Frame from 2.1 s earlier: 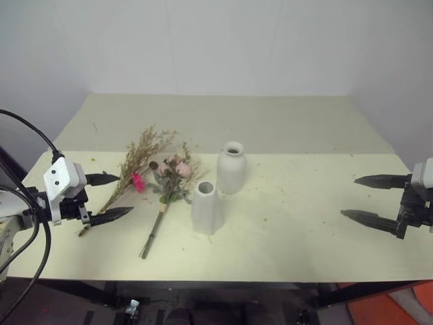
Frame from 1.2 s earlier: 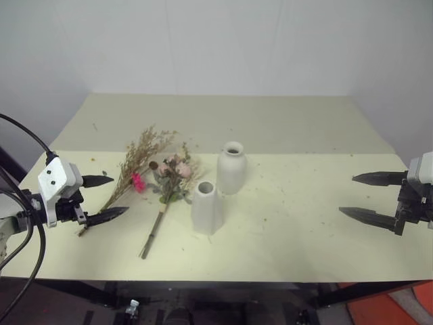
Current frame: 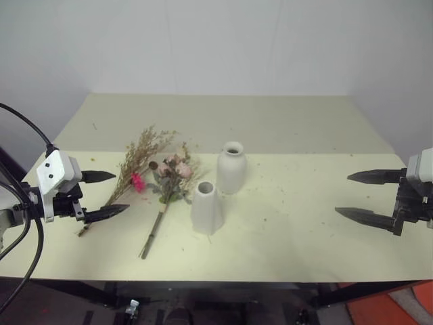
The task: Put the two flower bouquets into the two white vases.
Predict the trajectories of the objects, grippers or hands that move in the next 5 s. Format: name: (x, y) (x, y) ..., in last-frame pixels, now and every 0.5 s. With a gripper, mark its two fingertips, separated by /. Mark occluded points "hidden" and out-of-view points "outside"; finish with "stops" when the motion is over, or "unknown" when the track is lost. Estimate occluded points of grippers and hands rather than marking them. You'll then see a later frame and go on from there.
dried grass bouquet with hot pink flower: (135, 168) (135, 168) (134, 167) (134, 166) (127, 145) (120, 78) (128, 38) (158, 36) (189, 41) (207, 46) (224, 62)
left gripper: (116, 176)/(130, 205) (110, 178)/(129, 199) (107, 184)/(124, 197) (113, 186)/(124, 195) (118, 168)/(124, 172) (134, 102)/(139, 103) (157, 61)/(162, 60) (190, 57)/(194, 55) (219, 68)/(223, 66) (234, 75)/(238, 74) (243, 97)/(247, 98)
right gripper: (347, 177)/(335, 209) (323, 168)/(312, 202) (299, 167)/(291, 203) (288, 168)/(282, 203) (283, 168)/(276, 202) (290, 167)/(278, 199) (308, 169)/(289, 199) (332, 180)/(309, 208) (342, 188)/(316, 215) (345, 190)/(319, 216) (346, 186)/(319, 212)

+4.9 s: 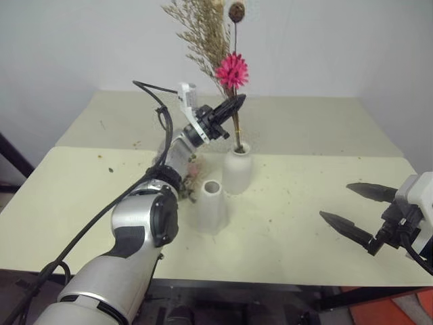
dried grass bouquet with hot pink flower: (221, 60) (233, 70) (235, 88) (212, 95) (225, 102) (219, 101) (220, 101) (222, 102) (224, 102) (225, 102) (221, 101)
pale pink rose bouquet: (177, 184) (177, 184) (177, 184) (177, 184) (174, 184) (169, 186) (170, 185) (172, 185) (173, 185) (175, 185) (171, 165)
left gripper: (242, 95)/(246, 95) (248, 107)/(252, 108) (244, 120)/(260, 135) (225, 123)/(233, 145) (212, 129)/(221, 150) (147, 153)/(161, 171) (155, 171)/(164, 185) (162, 190)/(168, 198) (165, 196)/(170, 203) (165, 202)/(170, 208) (163, 183)/(168, 188)
right gripper: (346, 186)/(319, 212) (345, 186)/(319, 212) (345, 186)/(319, 211) (344, 180)/(317, 205) (343, 179)/(317, 202) (336, 174)/(314, 202) (311, 181)/(293, 214) (286, 188)/(272, 225) (287, 187)/(272, 221) (290, 183)/(273, 217) (291, 181)/(274, 215)

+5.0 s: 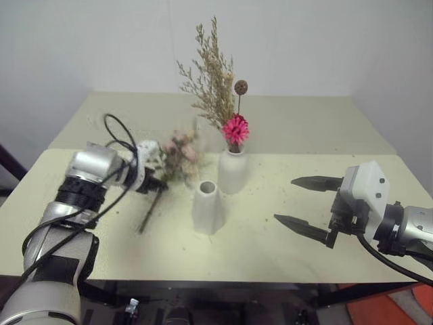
pale pink rose bouquet: (171, 165) (117, 56) (160, 39) (179, 47) (202, 66) (201, 63) (201, 53) (208, 74) (219, 90) (223, 98) (214, 109)
left gripper: (163, 183)/(168, 188) (134, 106)/(138, 108) (178, 81)/(182, 84) (195, 97)/(199, 99) (213, 119)/(218, 123) (213, 116)/(218, 119) (212, 110)/(216, 113) (215, 125)/(219, 129) (217, 146)/(221, 150) (219, 154)/(223, 159) (217, 158)/(217, 173)
right gripper: (291, 181)/(274, 215) (297, 183)/(281, 217) (306, 188)/(290, 221) (313, 195)/(294, 226) (315, 195)/(295, 227) (314, 194)/(295, 225) stops

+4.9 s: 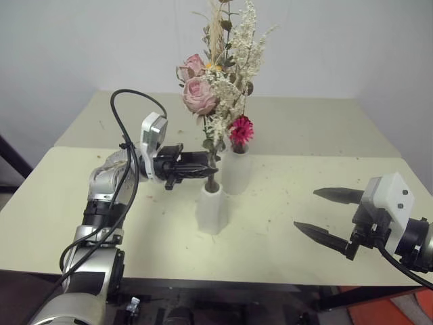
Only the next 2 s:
pale pink rose bouquet: (218, 106) (201, 123) (192, 139) stops
left gripper: (221, 158)/(219, 170) (202, 160)/(209, 188) (183, 160)/(188, 187) (149, 118)/(142, 153) (106, 158)/(105, 192)
right gripper: (313, 192)/(294, 222) (315, 192)/(296, 223) (317, 193)/(298, 224) (325, 190)/(307, 220) (336, 188)/(318, 219)

